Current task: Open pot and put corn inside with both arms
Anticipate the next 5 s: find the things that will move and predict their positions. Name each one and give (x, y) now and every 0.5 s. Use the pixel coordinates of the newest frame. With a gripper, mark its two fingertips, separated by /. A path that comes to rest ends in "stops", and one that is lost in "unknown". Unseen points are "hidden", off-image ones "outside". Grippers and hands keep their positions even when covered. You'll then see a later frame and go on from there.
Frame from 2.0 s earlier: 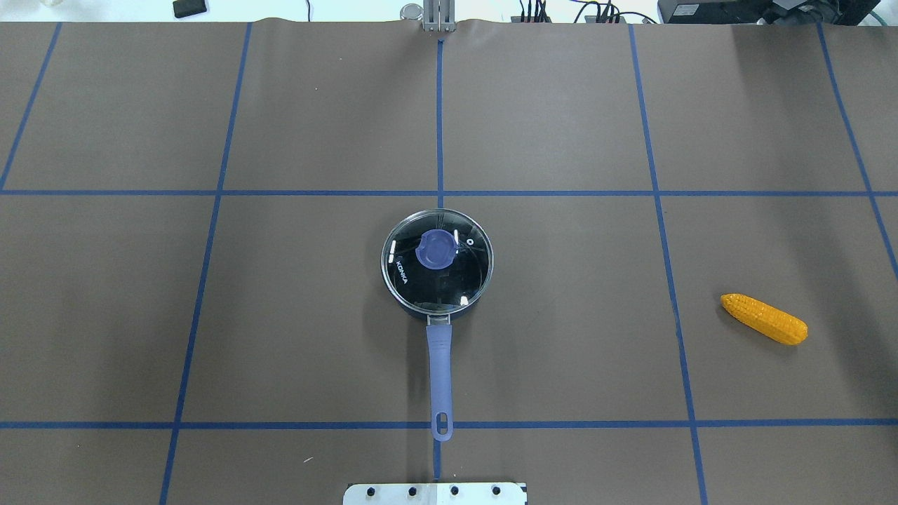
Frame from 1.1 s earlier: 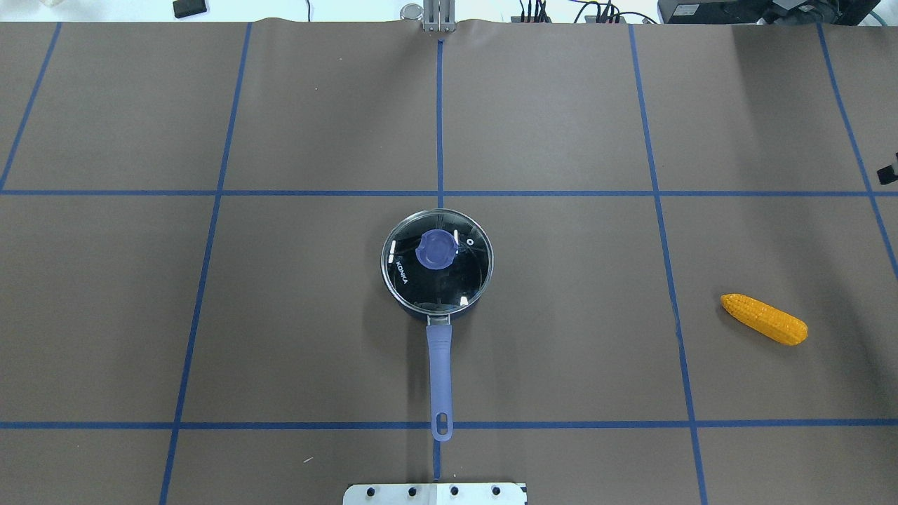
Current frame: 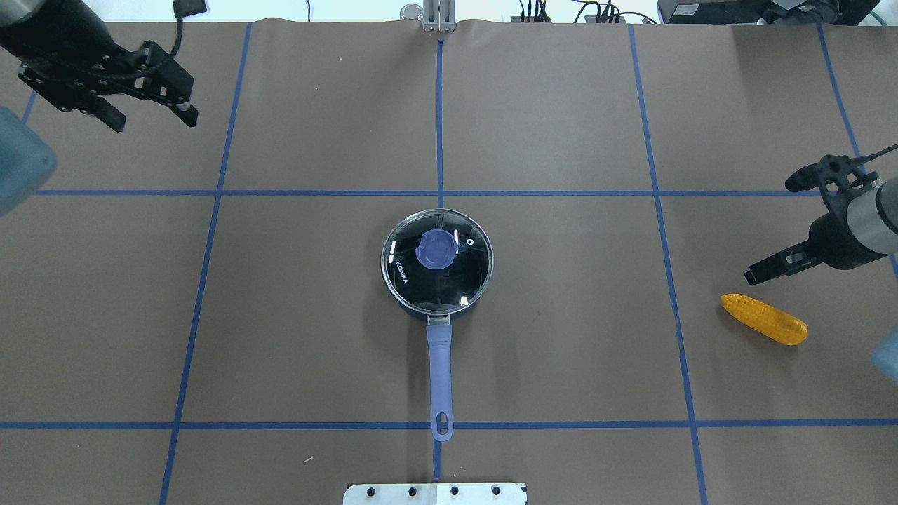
glass lid with blue knob: (438, 261) (438, 261) (438, 261) (438, 261) (438, 261) (438, 261) (438, 261) (438, 261) (435, 261) (434, 256) (339, 230)
yellow corn cob: (765, 318) (765, 318) (765, 318) (765, 318) (764, 319) (763, 322) (764, 321) (775, 311) (771, 298) (751, 275) (692, 248)
robot's left gripper: (128, 126)/(195, 122) (243, 160)/(312, 153) (322, 180)/(389, 171) (370, 194)/(433, 184) (390, 211)/(450, 203) (396, 225)/(455, 217) (400, 236)/(458, 229) (408, 248)/(465, 241) (411, 252)/(455, 248) (414, 245)/(454, 242) (340, 222)/(380, 224)
robot's right gripper: (751, 279)/(797, 263) (750, 322)/(788, 292) (751, 331)/(787, 298) (752, 331)/(785, 296) (754, 327)/(776, 304) (755, 323)/(770, 308) (757, 320)/(768, 308) (765, 310)/(777, 298) (763, 296)/(775, 285) (744, 274)/(757, 264) (693, 235)/(708, 226)

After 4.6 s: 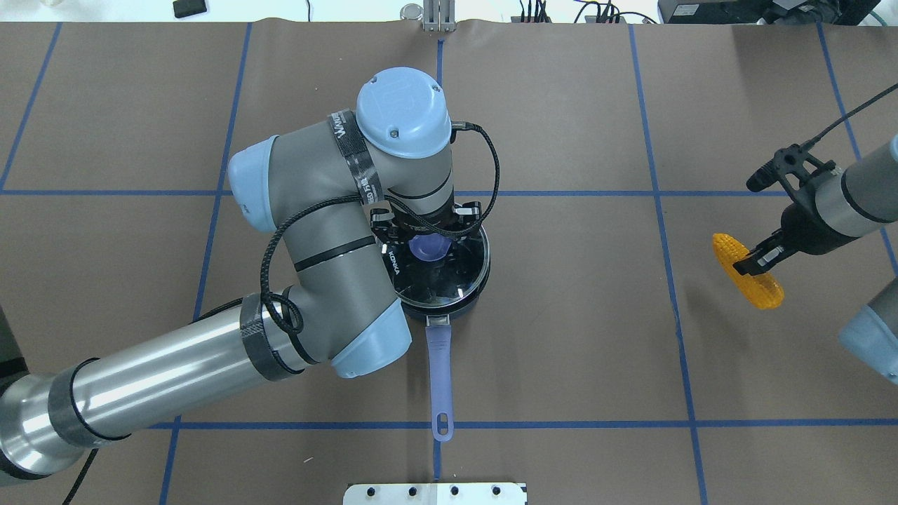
glass lid with blue knob: (434, 255) (322, 226) (209, 206) (138, 220) (98, 250) (94, 257) stops
yellow corn cob: (748, 271) (682, 244) (611, 235) (548, 253) (499, 271) (471, 272) (463, 272) (455, 269) (449, 264) (446, 259) (442, 263)
robot's left gripper: (409, 242)/(450, 240) (321, 217)/(362, 220) (184, 186)/(223, 198) (108, 200)/(142, 215) (76, 234)/(107, 249) (73, 242)/(103, 256) (74, 242)/(104, 257) (63, 235)/(104, 254) (46, 221)/(87, 238) (40, 215)/(81, 231) (22, 208)/(62, 222)
robot's right gripper: (738, 268)/(751, 258) (683, 230)/(697, 221) (599, 228)/(616, 222) (533, 245)/(552, 239) (488, 265)/(508, 260) (461, 266)/(481, 261) (451, 266)/(472, 261) (441, 260)/(461, 256) (439, 253)/(459, 249) (437, 247)/(456, 243) (426, 229)/(472, 220)

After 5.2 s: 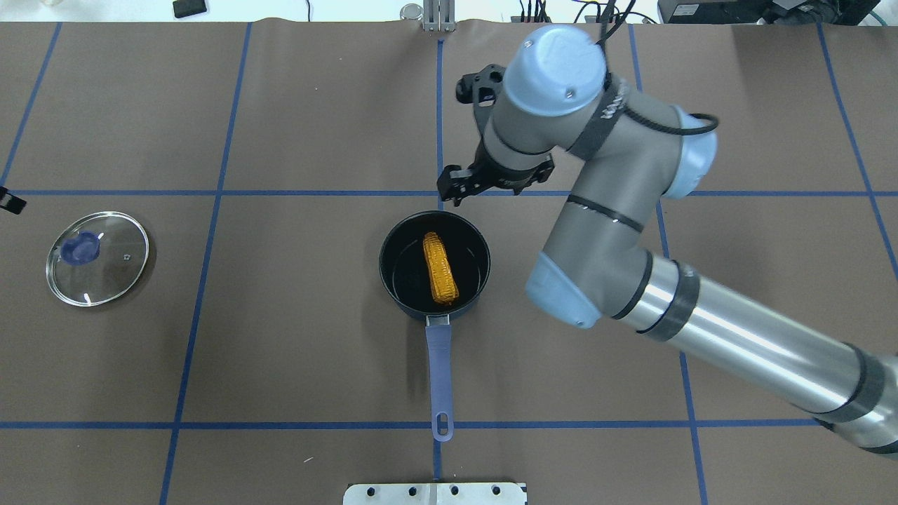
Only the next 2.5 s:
robot's left gripper: outside/(22, 209) outside outside outside outside outside
robot's right gripper: (456, 203)/(511, 192) (602, 155)/(653, 140) (810, 118)/(858, 108) outside outside outside

